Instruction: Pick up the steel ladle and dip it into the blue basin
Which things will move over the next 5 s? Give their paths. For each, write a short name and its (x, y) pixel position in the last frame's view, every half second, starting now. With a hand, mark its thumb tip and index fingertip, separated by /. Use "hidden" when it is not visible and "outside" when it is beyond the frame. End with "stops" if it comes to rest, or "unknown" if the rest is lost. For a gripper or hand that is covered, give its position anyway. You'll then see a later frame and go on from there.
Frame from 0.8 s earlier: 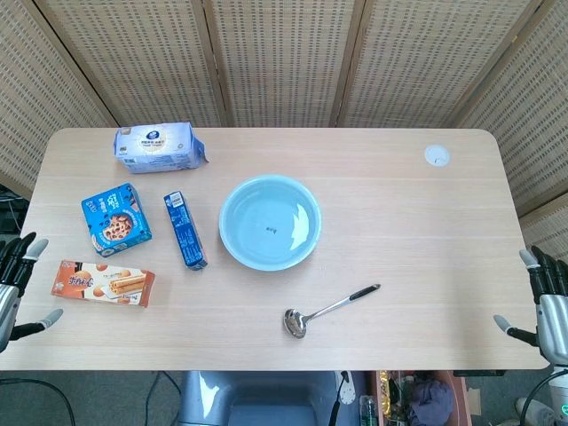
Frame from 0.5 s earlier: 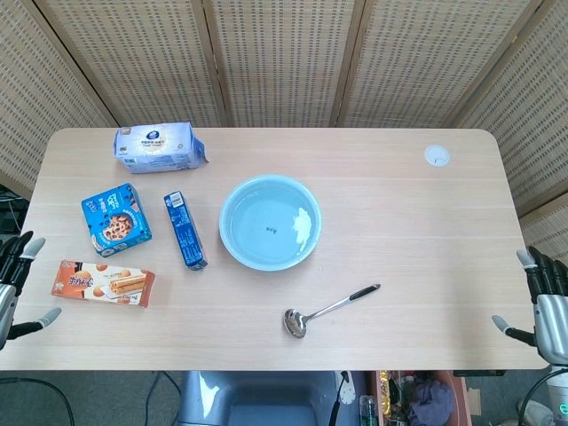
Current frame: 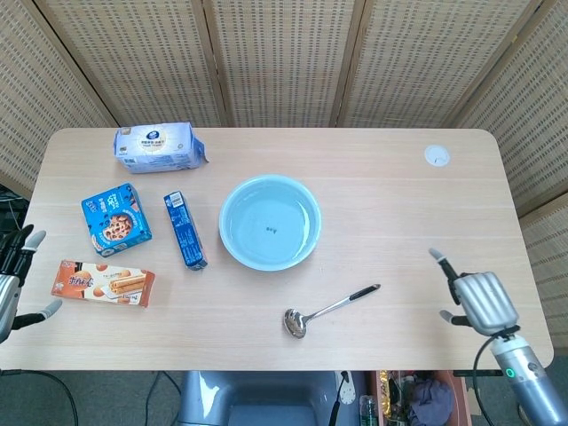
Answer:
steel ladle: (329, 310) (329, 310) (329, 310) (329, 310) (329, 310) (329, 310) (329, 310) (327, 317) (335, 307) (338, 293) (332, 262)
left robot hand: (60, 302)/(44, 232) (62, 297)/(47, 226) (64, 295)/(50, 224) (66, 294)/(52, 224) (66, 294)/(52, 224) (66, 294)/(53, 224) (67, 294)/(53, 224) (67, 294)/(52, 224) (68, 294)/(54, 224) (67, 292)/(53, 223) (68, 289)/(52, 219)
right robot hand: (441, 312)/(430, 250) (402, 310)/(384, 274) (377, 307)/(357, 284) (367, 306)/(346, 283) (361, 304)/(342, 283) (357, 301)/(342, 284) (353, 299)/(341, 286) (350, 299)/(342, 288) (361, 295)/(356, 287) (367, 286)/(363, 278) (362, 256)/(357, 247)

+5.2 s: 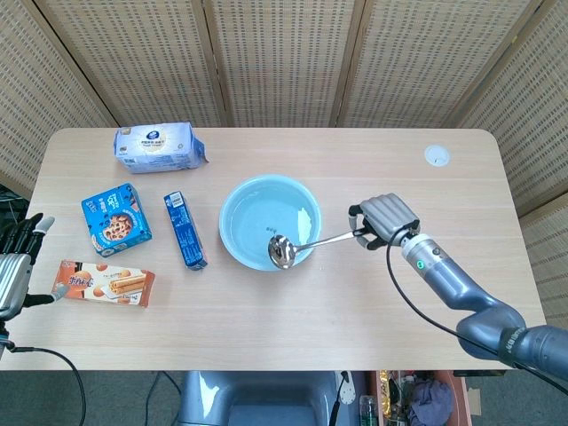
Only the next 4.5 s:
steel ladle: (327, 242) (305, 202) (290, 199) (291, 195) (300, 197) (308, 208) (307, 220) (307, 223) (308, 217) (307, 214)
right robot hand: (358, 238)/(353, 229) (336, 202)/(330, 194) (312, 195)/(304, 188) (312, 188)/(300, 183) (317, 191)/(306, 184) (325, 203)/(314, 197) (326, 215)/(316, 208) (326, 217)/(318, 210) (326, 212)/(320, 204) (325, 209)/(319, 201)

